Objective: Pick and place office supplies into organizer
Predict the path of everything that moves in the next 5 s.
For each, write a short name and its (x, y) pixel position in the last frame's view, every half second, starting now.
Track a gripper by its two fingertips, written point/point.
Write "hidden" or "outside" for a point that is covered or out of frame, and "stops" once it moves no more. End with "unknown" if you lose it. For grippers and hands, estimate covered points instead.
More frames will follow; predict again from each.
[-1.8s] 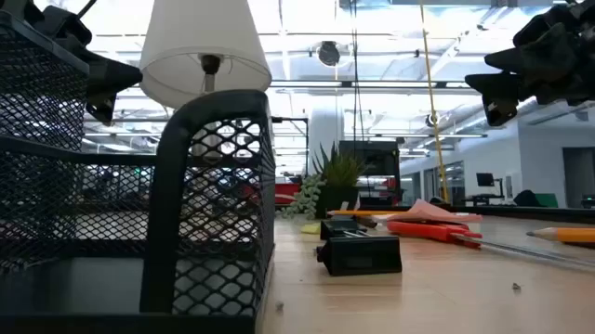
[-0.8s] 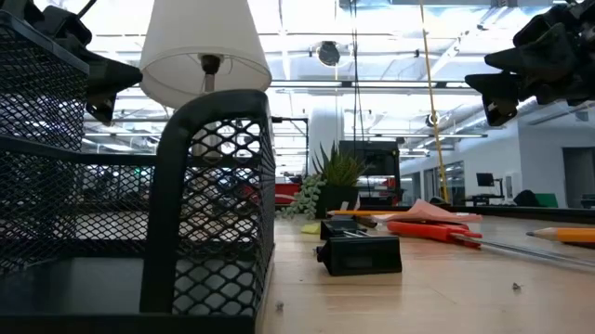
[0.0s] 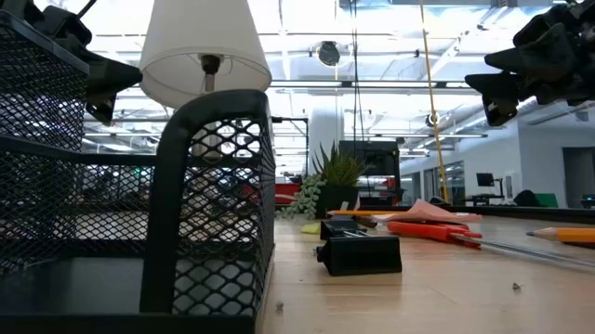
robot's right gripper: (490, 74)/(472, 91) (490, 74)/(472, 91) (489, 52)/(471, 72) (469, 28)/(460, 54) outside/(464, 10) outside outside outside outside outside outside/(558, 141)

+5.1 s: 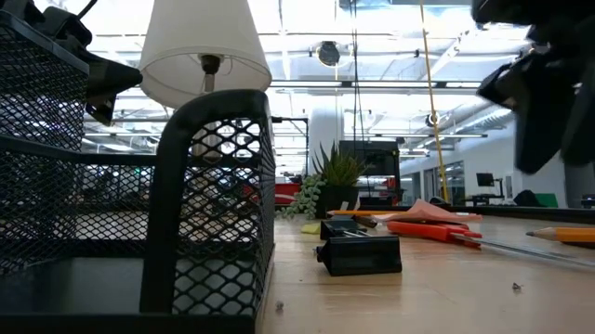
orange pencil: (575, 236) (575, 236) (575, 236) (562, 211) (541, 169) (520, 127) (360, 30) hidden hidden (11, 48) hidden
robot's right gripper: (575, 143)/(529, 157) outside/(547, 180) outside/(544, 222) (588, 253)/(550, 245) (574, 250)/(569, 249) (443, 138)/(442, 141) outside outside outside outside outside

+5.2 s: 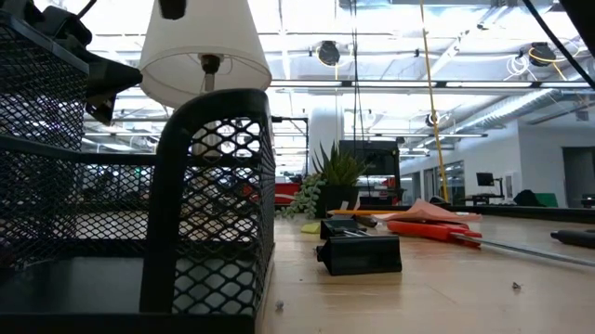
orange pencil: (394, 213) (394, 213) (394, 213) (394, 213) (394, 213) (394, 213) (394, 213) (392, 213) (392, 213) (385, 196) (330, 113)
robot's right gripper: outside outside/(220, 12) (308, 101)/(317, 112) (333, 152)/(340, 155) (332, 175)/(339, 177) (335, 193)/(342, 194) (336, 211)/(343, 209) (358, 229)/(361, 226) (346, 222)/(346, 222) (320, 180)/(321, 181) (270, 66)/(271, 68)

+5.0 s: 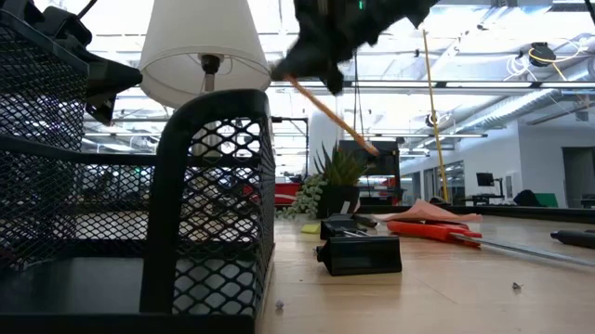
robot's right gripper: (270, 66)/(271, 68) outside outside outside outside outside (295, 100)/(299, 103) (352, 146)/(355, 149) (365, 155)/(376, 162) (416, 163)/(432, 177) (439, 198)/(453, 213)

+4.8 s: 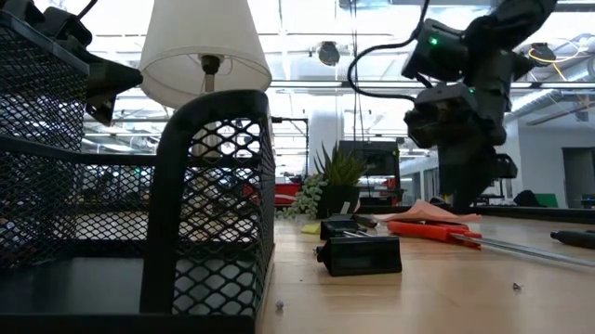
pink sticky note pad: (426, 213) (426, 213) (426, 213) (423, 212) (406, 200) (376, 169) (372, 108) (368, 46) (144, 24) (79, 158) (104, 264)
robot's right gripper: (441, 188)/(455, 203) (421, 189)/(433, 207) (411, 194)/(424, 210) (416, 205)/(427, 219) (398, 195)/(398, 195) (360, 145)/(360, 146) (347, 77)/(347, 77) (341, 30)/(341, 30) (212, 17)/(212, 17) (189, 84)/(189, 84) (174, 55)/(191, 86)

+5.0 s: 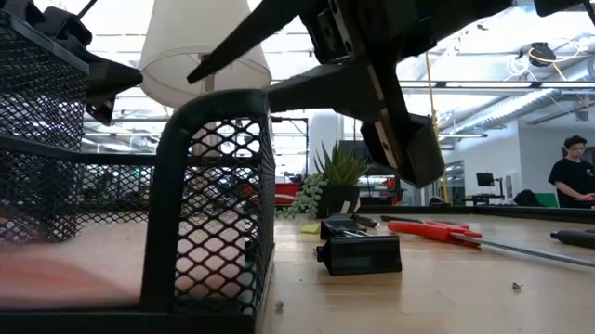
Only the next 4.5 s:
red-handled scissors: (470, 238) (470, 238) (470, 238) (470, 238) (470, 238) (470, 238) (459, 235) (444, 221) (420, 200) (314, 87)
robot's right gripper: (174, 55)/(191, 86) (174, 23)/(199, 71) (353, 83)/(364, 99) (464, 143)/(468, 157) (438, 198)/(444, 206) (440, 212)/(444, 217) (451, 236)/(452, 237) (463, 262)/(463, 262) (397, 199)/(398, 199) (313, 88)/(314, 88)

